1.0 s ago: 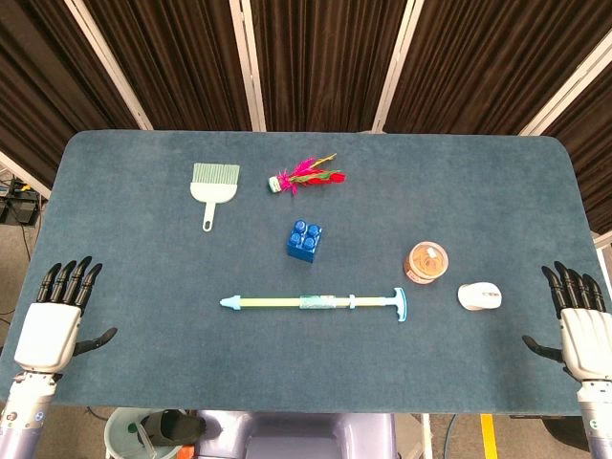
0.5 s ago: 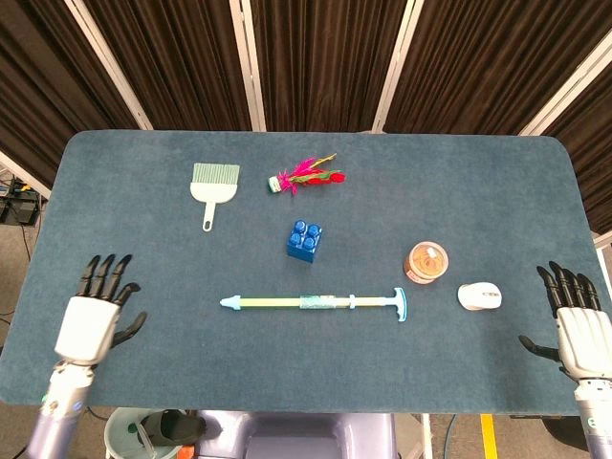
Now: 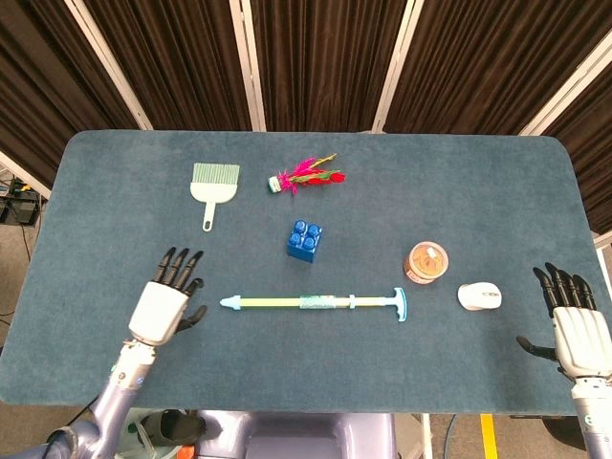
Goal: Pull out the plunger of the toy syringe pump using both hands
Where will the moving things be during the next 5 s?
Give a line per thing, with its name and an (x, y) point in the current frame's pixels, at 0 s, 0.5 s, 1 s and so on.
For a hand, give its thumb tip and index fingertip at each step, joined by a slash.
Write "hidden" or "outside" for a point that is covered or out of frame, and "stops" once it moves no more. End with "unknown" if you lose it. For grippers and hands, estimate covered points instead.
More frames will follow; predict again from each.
blue and yellow toy syringe pump: (316, 302) (316, 302) (316, 302) (317, 302) (320, 295) (326, 312) (324, 341) (317, 335) stops
left robot hand: (205, 307)/(202, 283) (235, 312)/(236, 286) (254, 313)/(258, 287) (256, 312)/(262, 288) (264, 319)/(267, 295) (274, 336)/(274, 312) (268, 359)/(265, 339) (262, 353)/(259, 334) (260, 351)/(256, 332) (261, 348)/(257, 330) (261, 347)/(257, 327)
right robot hand: (517, 338)/(535, 269) (517, 341)/(531, 272) (516, 342)/(528, 273) (521, 339)/(535, 269) (512, 341)/(519, 281) (477, 355)/(475, 305) (459, 365)/(454, 317) (433, 375)/(423, 327) (406, 361)/(399, 315) (383, 357)/(376, 315) (373, 350)/(370, 321)

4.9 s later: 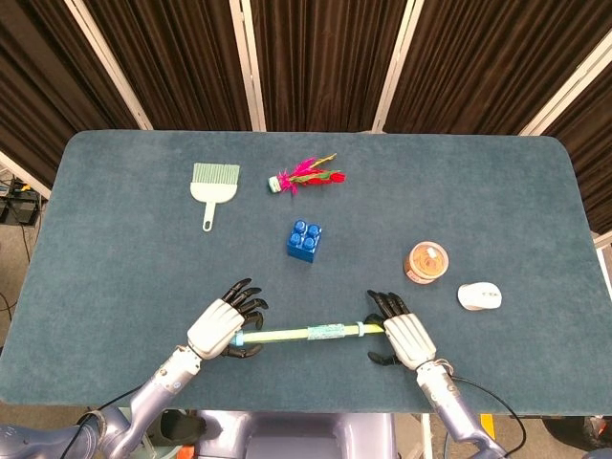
blue and yellow toy syringe pump: (317, 333) (316, 334) (321, 334) (325, 332) (327, 327) (328, 324) (330, 326) (335, 331) (337, 307) (347, 302) (355, 308)
left robot hand: (261, 346)/(258, 327) (258, 348)/(254, 329) (255, 354)/(252, 334) (246, 360)/(243, 339) (229, 360)/(226, 340) (218, 364)/(215, 344) (216, 373)/(213, 352) (221, 374)/(218, 354) (216, 339)/(217, 316) (207, 312)/(208, 281) (197, 306)/(198, 267)
right robot hand: (369, 354)/(365, 322) (390, 336)/(390, 317) (404, 329)/(405, 310) (420, 321)/(421, 301) (442, 307)/(445, 286) (457, 293)/(460, 272) (464, 284)/(468, 263) (473, 285)/(473, 263) (480, 282)/(484, 256) (482, 296)/(487, 251) (478, 320)/(480, 258)

